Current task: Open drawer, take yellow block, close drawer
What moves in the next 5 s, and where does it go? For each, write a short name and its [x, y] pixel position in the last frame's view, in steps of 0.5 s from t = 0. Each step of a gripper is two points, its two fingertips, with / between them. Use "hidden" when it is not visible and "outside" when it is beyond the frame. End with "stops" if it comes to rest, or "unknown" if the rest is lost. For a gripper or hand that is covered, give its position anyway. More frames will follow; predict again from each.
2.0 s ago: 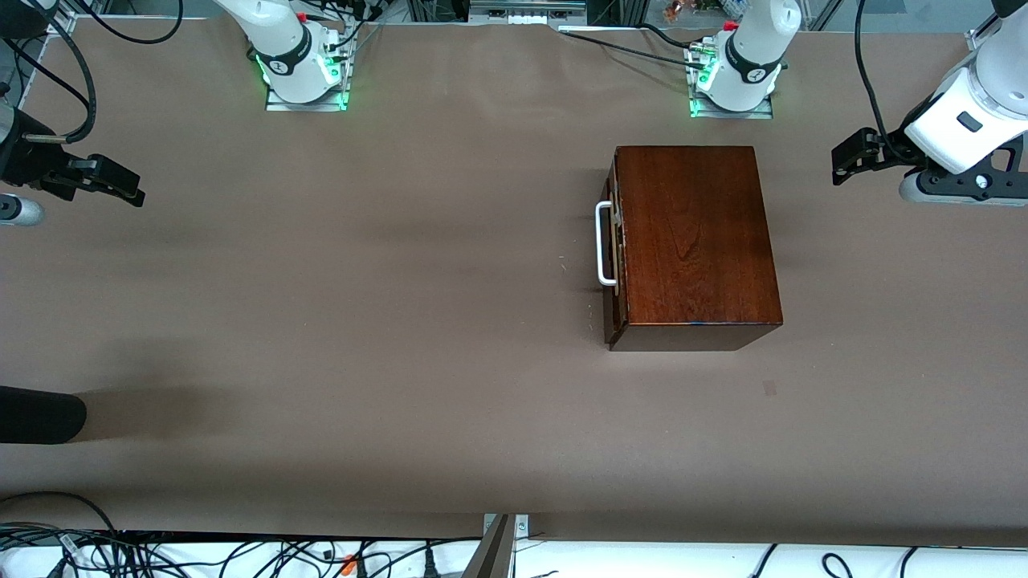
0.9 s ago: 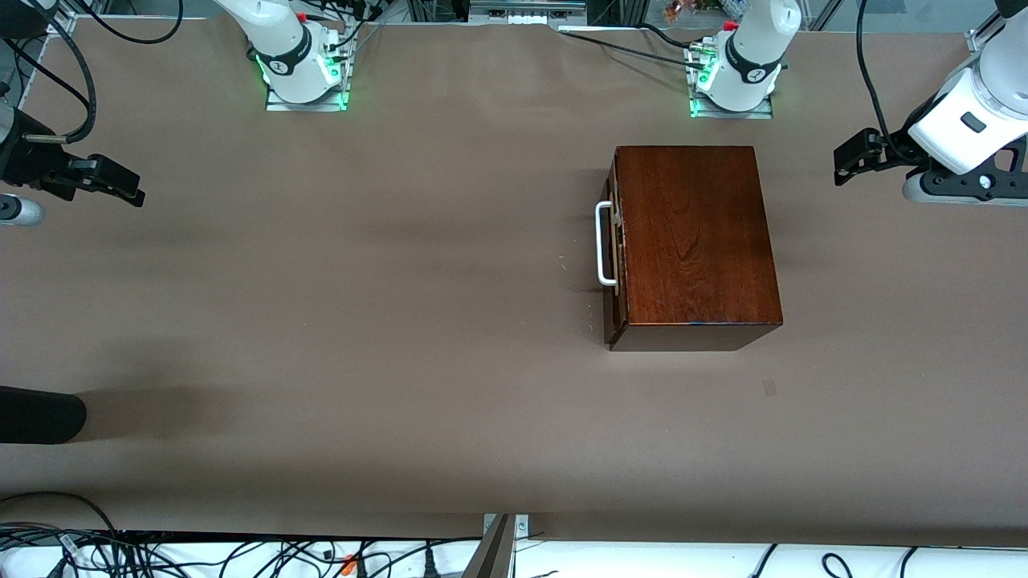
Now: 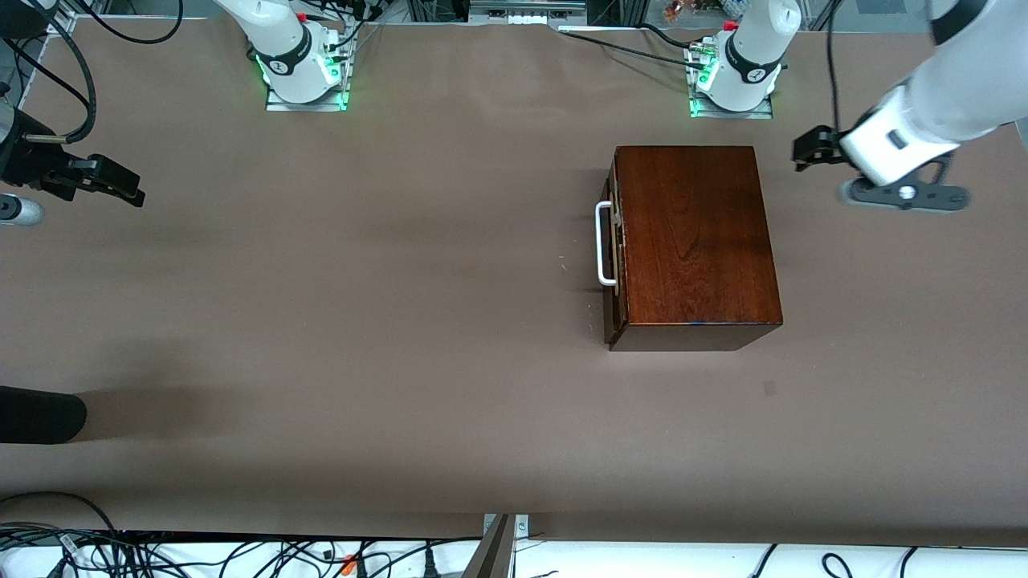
robot's left gripper: [797, 164]/[861, 171] [661, 199]/[718, 210] [577, 231]/[627, 242] [559, 239]/[605, 250] [563, 244]/[607, 254] [564, 247]/[609, 256] [562, 249]/[605, 257] stops

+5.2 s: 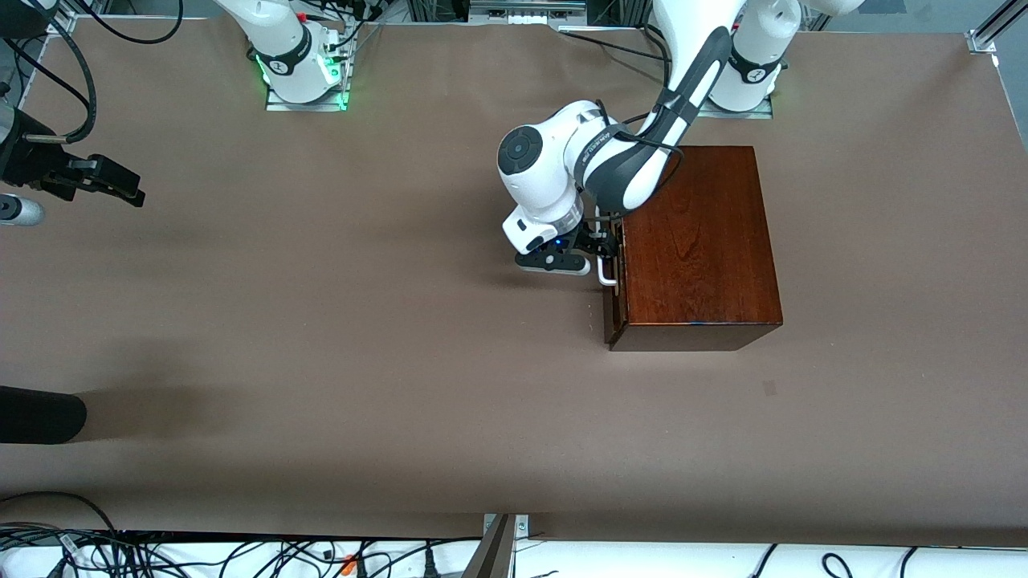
wooden drawer with white handle: [686, 246] [685, 246] [677, 246] [669, 246] [660, 246] [652, 246] [649, 246] [647, 246] [647, 246] [639, 246] [631, 246]
yellow block: hidden hidden hidden hidden [617, 226] [609, 226] [608, 226] [606, 226] [606, 226] [597, 226] [589, 226]
robot's left gripper: [562, 256]/[605, 259] [561, 257]/[604, 260] [559, 258]/[602, 260] [553, 259]/[596, 261] [528, 257]/[571, 259] [522, 257]/[565, 259] [520, 257]/[563, 259] [519, 257]/[562, 258] [520, 247]/[563, 248] [513, 242]/[556, 242] [492, 221]/[536, 221]

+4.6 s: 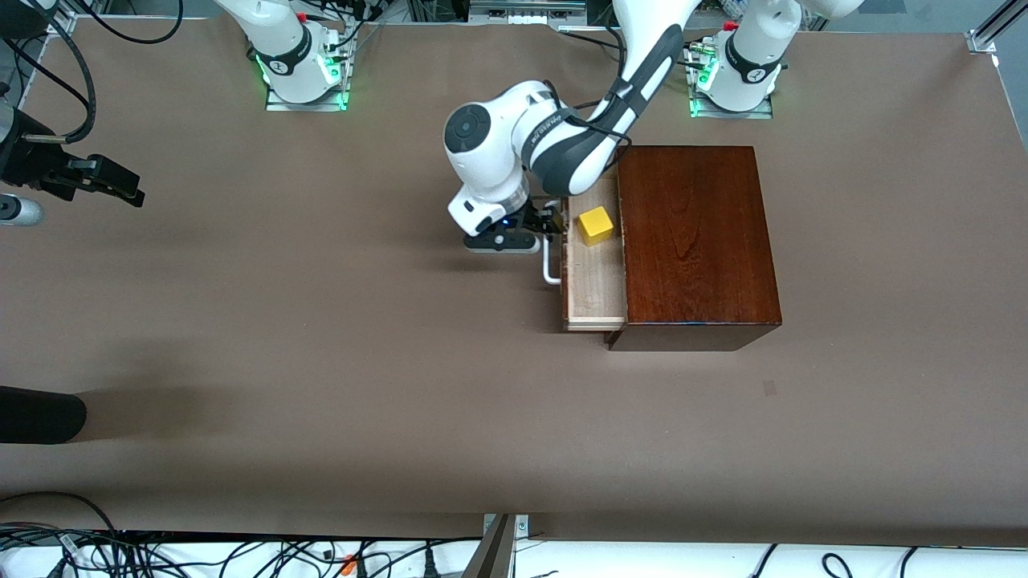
robot's left gripper: [505, 237]/[548, 237] [495, 216]/[541, 216] [559, 216]/[615, 219] [707, 213]/[773, 220] [806, 218]/[872, 226] [838, 211]/[903, 214] [848, 204]/[912, 205] stops
robot's right gripper: [75, 195]/[138, 200] [75, 195]/[138, 200] [75, 195]/[137, 200] [170, 167]/[225, 190] [321, 126]/[354, 168] [490, 123]/[509, 166] [559, 154]/[575, 197] [574, 181]/[591, 219] [575, 198]/[592, 234] [576, 204]/[593, 240] [579, 213]/[589, 234]

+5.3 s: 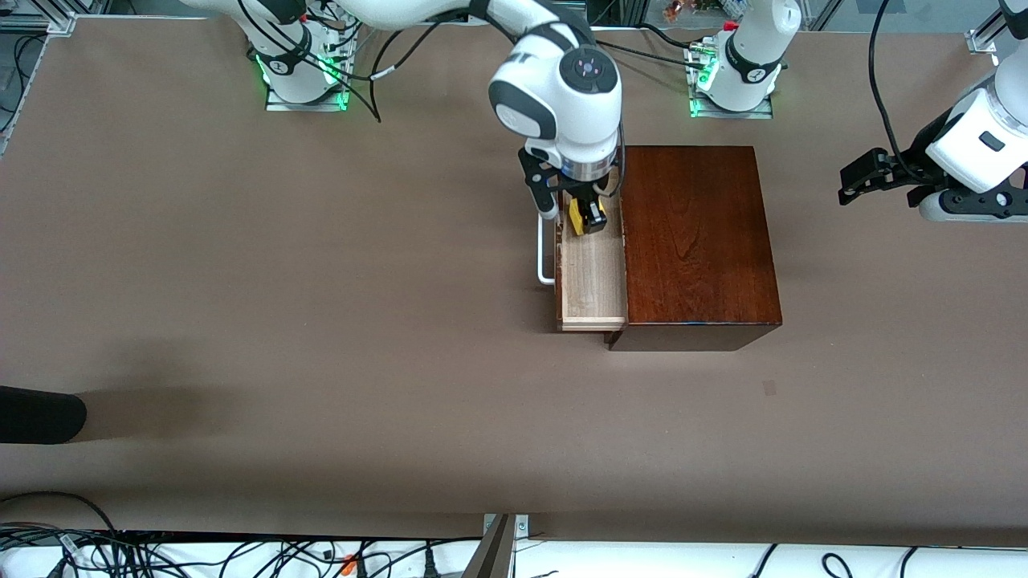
wooden drawer with white handle: [630, 246] [630, 246] [630, 246] [630, 246] [630, 246] [630, 246] [630, 246] [635, 246] [650, 246] [664, 246] [672, 246]
yellow block: [585, 215] [509, 207] [377, 212] [229, 205] [175, 212] [180, 222] [191, 232] [198, 238] stops
robot's left gripper: [844, 198]/[908, 199] [842, 197]/[906, 199] [770, 162]/[828, 184] [664, 157]/[700, 201] [568, 175]/[580, 226] [518, 186]/[512, 231] [529, 213]/[519, 253] [536, 220]/[526, 261] [548, 222]/[540, 263] [566, 227]/[561, 270] [583, 233]/[580, 277]
robot's right gripper: [579, 201]/[588, 224] [522, 177]/[540, 201] [366, 202]/[394, 219] [204, 204]/[233, 211] [159, 214]/[184, 216] [179, 236]/[202, 237] [184, 240]/[207, 240] [171, 250]/[210, 248] [143, 259]/[185, 254] [119, 244]/[170, 243] [99, 219]/[155, 220]

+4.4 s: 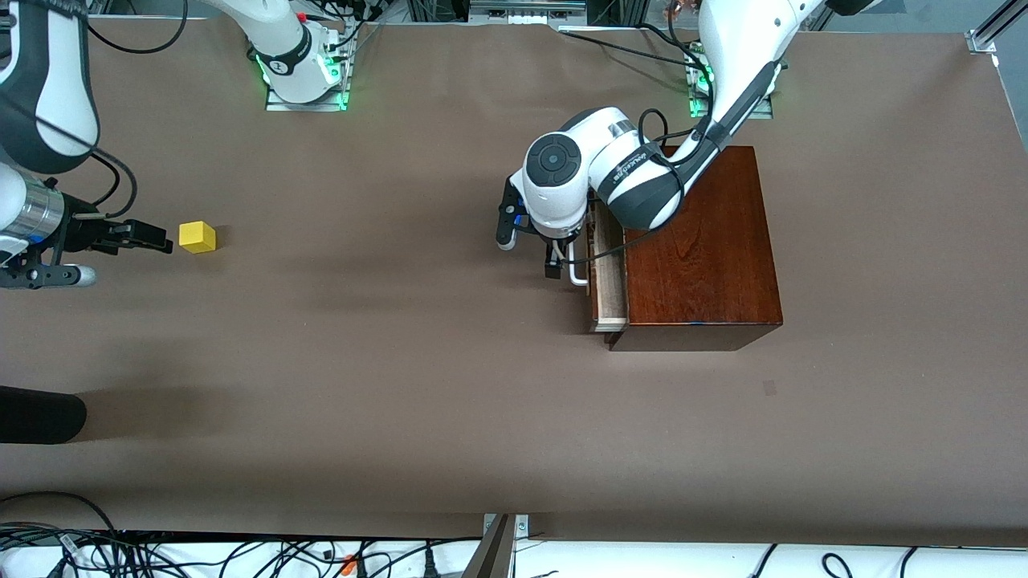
wooden drawer with white handle: [662, 246] [670, 246] [678, 246] stops
robot's left gripper: [563, 227]/[557, 269] [580, 231]/[576, 275] [586, 233]/[583, 277] [593, 233]/[590, 277] [595, 234]/[593, 279] [598, 235]/[600, 281] [591, 202]/[613, 247] [688, 211]/[734, 249] [772, 212]/[830, 241] [843, 198]/[909, 205] [868, 184]/[930, 184]
robot's right gripper: [120, 248]/[169, 246] [103, 222]/[159, 222] [87, 213]/[145, 215] [90, 206]/[149, 211] [78, 198]/[138, 203] stops

